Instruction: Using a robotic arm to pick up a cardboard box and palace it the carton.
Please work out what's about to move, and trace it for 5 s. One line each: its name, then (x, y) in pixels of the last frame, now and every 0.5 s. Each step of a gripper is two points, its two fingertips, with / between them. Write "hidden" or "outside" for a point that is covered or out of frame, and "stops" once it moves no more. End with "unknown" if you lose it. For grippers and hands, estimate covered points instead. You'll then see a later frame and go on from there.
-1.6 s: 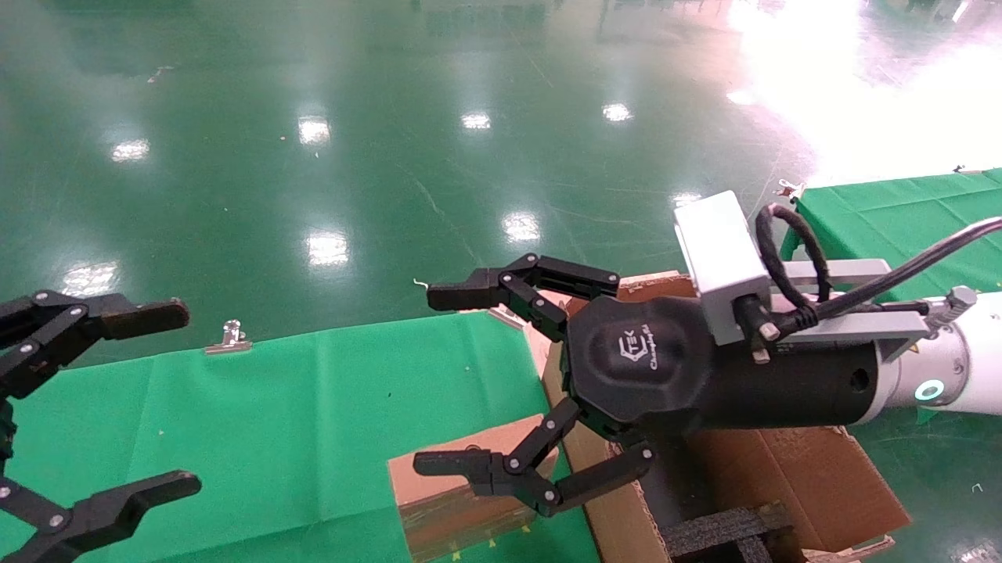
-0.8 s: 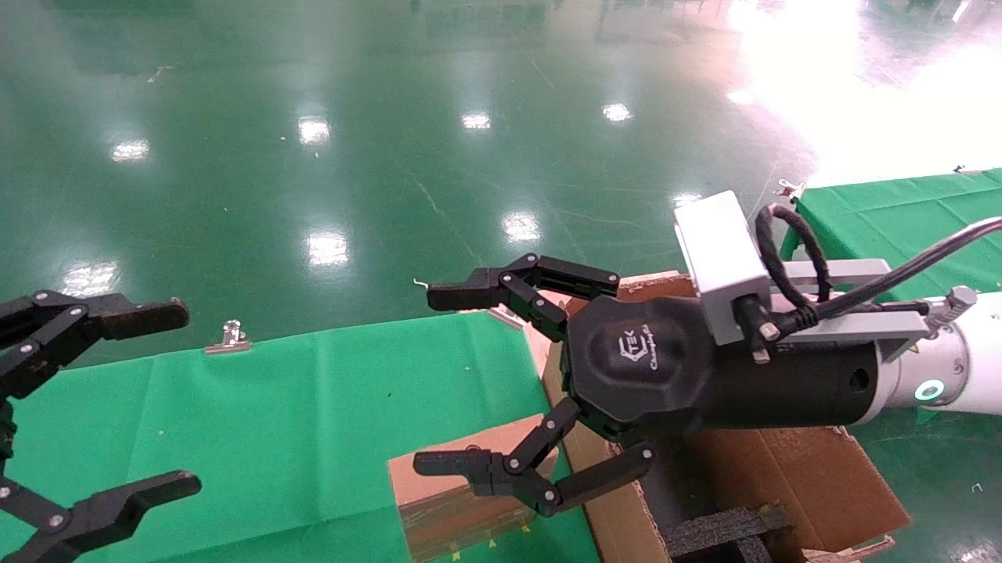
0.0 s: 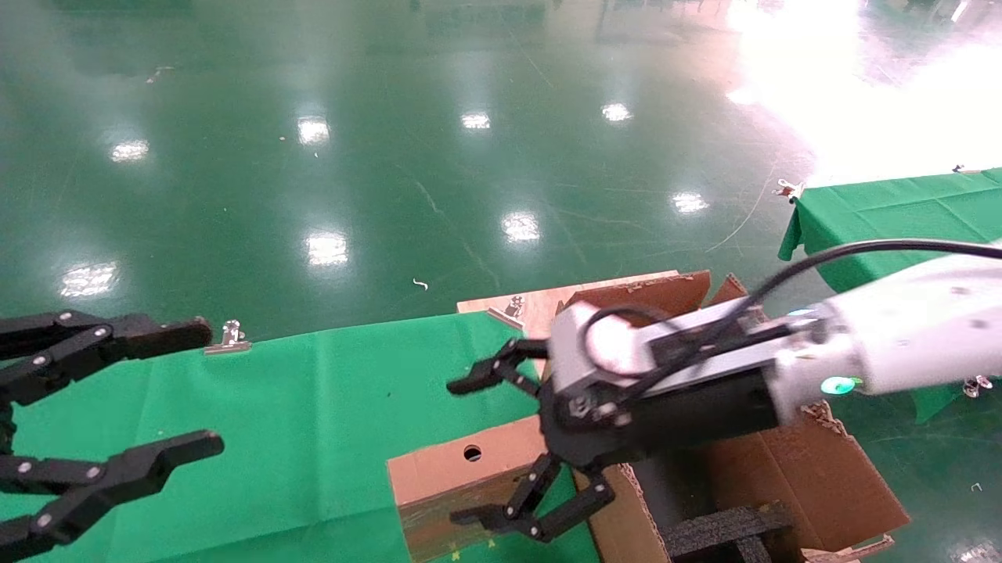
small brown cardboard box: (471, 488) (471, 488) (471, 488) (471, 488) (471, 488) (473, 489) (474, 415) (474, 252) (615, 258) (747, 343) (767, 379)
robot's left gripper: (81, 484)/(76, 365) (100, 443)/(97, 392) (102, 421)/(102, 410) (102, 423)/(101, 408) (98, 446)/(95, 389) (78, 488)/(74, 362) (60, 512)/(56, 351) stops
robot's right gripper: (458, 511)/(452, 408) (485, 504)/(465, 422) (515, 494)/(485, 425) (522, 492)/(489, 427) (518, 490)/(489, 432) (509, 481)/(491, 446) (492, 403)/(484, 381) (513, 247)/(508, 223) (670, 245)/(667, 222) (790, 345)/(788, 323) (797, 373)/(797, 352)

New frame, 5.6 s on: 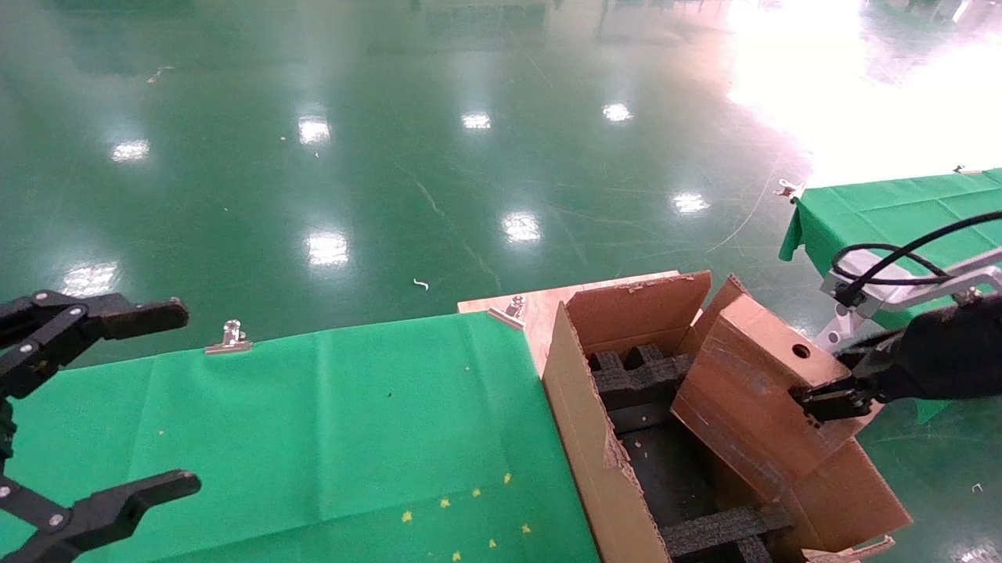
small brown cardboard box: (773, 394) (775, 390) (776, 386) (779, 393) (779, 404) (767, 410) (754, 418) (749, 428) (745, 438) (741, 444) (738, 443)
robot's right gripper: (794, 390)/(805, 377) (793, 387)/(806, 377) (797, 374)/(813, 367) (799, 388)/(815, 382) (794, 395)/(808, 391) (780, 399)/(794, 395) (765, 412)/(777, 408) (751, 429)/(763, 424) (742, 450)/(753, 445) (742, 459)/(753, 455) (738, 451)/(754, 444)

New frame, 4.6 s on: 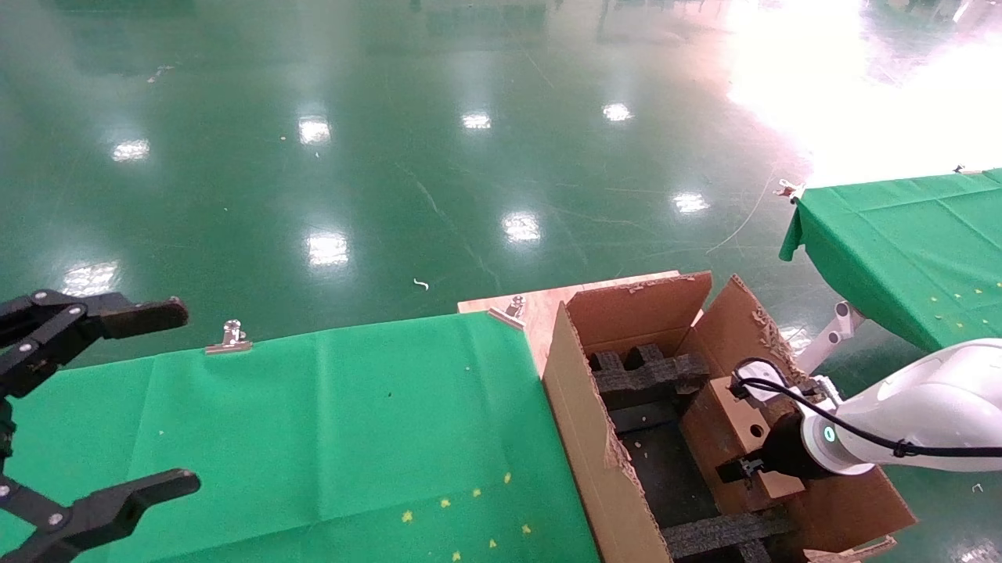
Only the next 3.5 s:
small brown cardboard box: (741, 444) (737, 443) (714, 452) stops
robot's right gripper: (742, 460)/(753, 455) (737, 446)/(755, 438) (709, 377)/(747, 363) (613, 285)/(662, 270) (578, 277)/(628, 262) (521, 319)/(566, 290) (459, 364)/(496, 316) (419, 405)/(444, 324)

